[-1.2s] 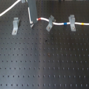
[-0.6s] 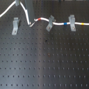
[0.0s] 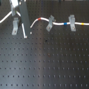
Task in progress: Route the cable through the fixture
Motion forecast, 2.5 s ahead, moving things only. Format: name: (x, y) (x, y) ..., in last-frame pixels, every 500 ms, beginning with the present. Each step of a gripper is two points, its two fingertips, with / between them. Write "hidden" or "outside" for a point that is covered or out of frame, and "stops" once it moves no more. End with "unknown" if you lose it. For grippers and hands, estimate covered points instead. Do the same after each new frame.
white cable with colored bands: (41, 18) (41, 19) (42, 19) (43, 19) (44, 22) (44, 21)
robot gripper: (13, 15)/(15, 14) (10, 15)/(11, 14) (9, 18)/(10, 17) (8, 21)/(9, 19) (6, 22)/(8, 20) (5, 27)/(6, 25)

